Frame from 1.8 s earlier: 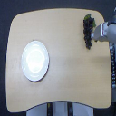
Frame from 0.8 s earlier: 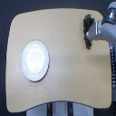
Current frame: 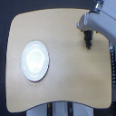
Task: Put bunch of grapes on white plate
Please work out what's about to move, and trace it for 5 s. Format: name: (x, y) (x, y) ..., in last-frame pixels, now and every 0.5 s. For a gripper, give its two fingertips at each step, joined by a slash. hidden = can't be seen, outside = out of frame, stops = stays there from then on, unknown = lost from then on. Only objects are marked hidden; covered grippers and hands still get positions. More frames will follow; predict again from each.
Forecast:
bunch of dark grapes: (89, 30) (89, 30) (89, 30) (89, 30) (89, 30) (88, 30) (87, 30) (87, 29) (86, 27) (84, 24) (82, 21)
robot gripper: (82, 31)/(97, 32) (81, 25)/(95, 26) (81, 25)/(95, 26) (81, 25)/(94, 26) (81, 25)/(94, 26) (81, 26)/(93, 26) (82, 25)/(92, 26) (84, 23)/(91, 24) (84, 22)/(90, 22) (82, 19)/(88, 20) (80, 17)/(86, 17)

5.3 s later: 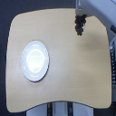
bunch of dark grapes: (81, 19) (66, 33) (49, 49) (36, 61) (29, 63) (28, 62) (28, 61) (30, 59) (32, 56) stops
robot gripper: (79, 15)/(85, 16) (64, 29)/(70, 30) (47, 45)/(52, 45) (33, 57)/(39, 57) (26, 59)/(32, 59) (25, 59)/(32, 59) (24, 58)/(33, 58) (24, 58)/(36, 58) (23, 57)/(38, 58) (27, 45)/(44, 46) (34, 32)/(52, 33)

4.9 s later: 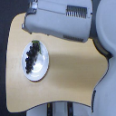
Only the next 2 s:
robot gripper: (31, 33)/(48, 35) (47, 26)/(65, 28) (68, 23)/(85, 24) (85, 20)/(103, 21) (92, 17)/(109, 18)

